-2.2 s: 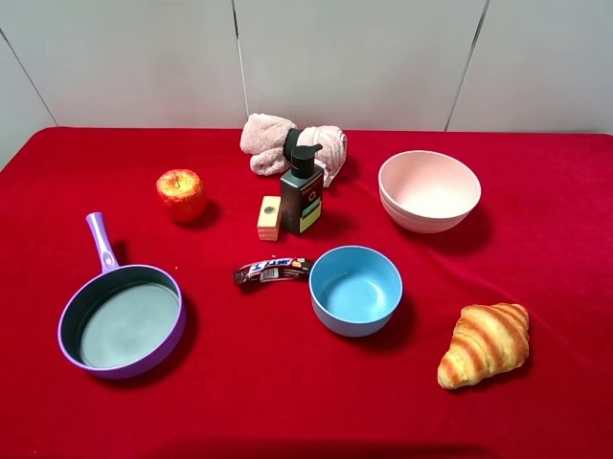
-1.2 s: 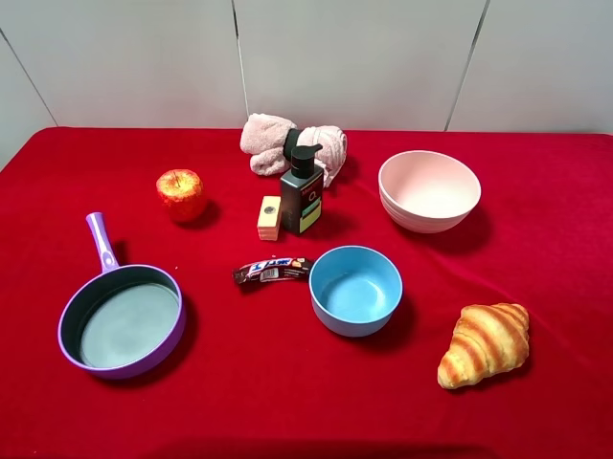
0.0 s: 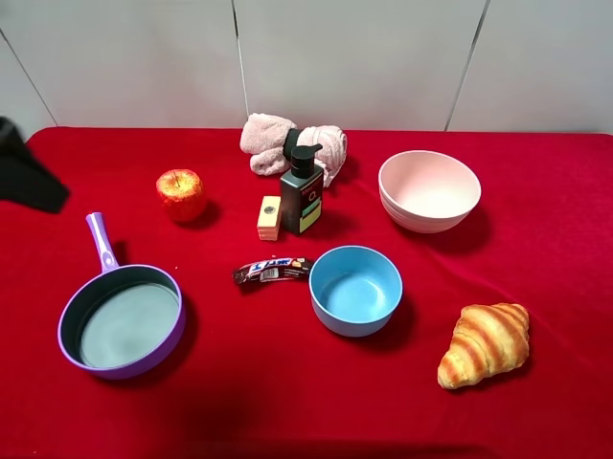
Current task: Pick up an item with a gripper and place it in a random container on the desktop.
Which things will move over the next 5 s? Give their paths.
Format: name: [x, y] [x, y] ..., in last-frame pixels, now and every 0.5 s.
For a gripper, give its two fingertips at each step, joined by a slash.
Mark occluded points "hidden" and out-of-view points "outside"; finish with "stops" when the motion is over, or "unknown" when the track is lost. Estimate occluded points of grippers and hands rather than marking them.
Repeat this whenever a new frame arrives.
brown Snickers candy bar: [273, 271] [273, 271] [273, 271] [273, 271] [273, 271] [273, 271] [273, 271] [273, 271] [273, 271] [272, 264] [269, 253]
black robot gripper: [59, 208]/[65, 191] [127, 236]/[132, 211] [194, 263]/[199, 232] [252, 285]/[256, 248] [269, 285]/[269, 251] [277, 293]/[272, 256] [281, 297]/[274, 261] [279, 292]/[273, 266] [278, 292]/[273, 269] [276, 286]/[271, 264] [272, 274]/[268, 253]

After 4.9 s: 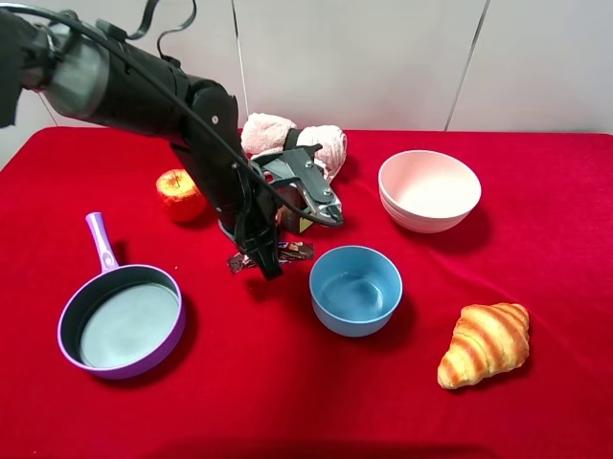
brown Snickers candy bar: [270, 255] [265, 239] [297, 225] [336, 226] [355, 257] [357, 274] [358, 280] [359, 285] stops
black robot gripper: [273, 277]/[269, 256] [266, 259]/[263, 238] [299, 247]/[295, 226] [341, 257]/[335, 231] [363, 292]/[357, 265] [367, 308]/[360, 281] [369, 310]/[361, 280] [372, 312]/[362, 280] [366, 309]/[360, 273] [351, 300]/[352, 262] [337, 291]/[345, 250]

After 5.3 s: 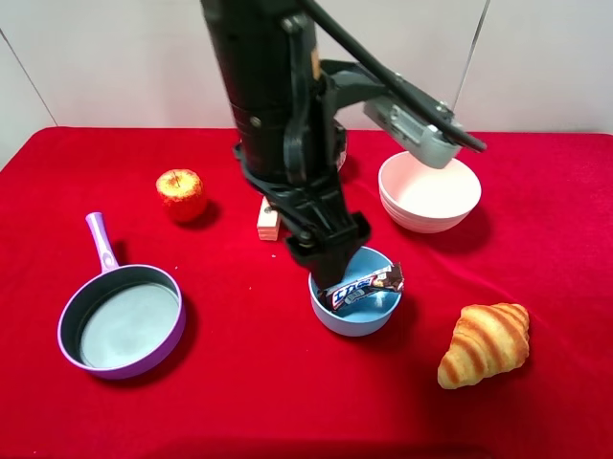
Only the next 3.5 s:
black robot gripper: [329, 286]/[341, 243] [278, 271]/[288, 207] [161, 300]/[141, 196] outside outside outside outside outside

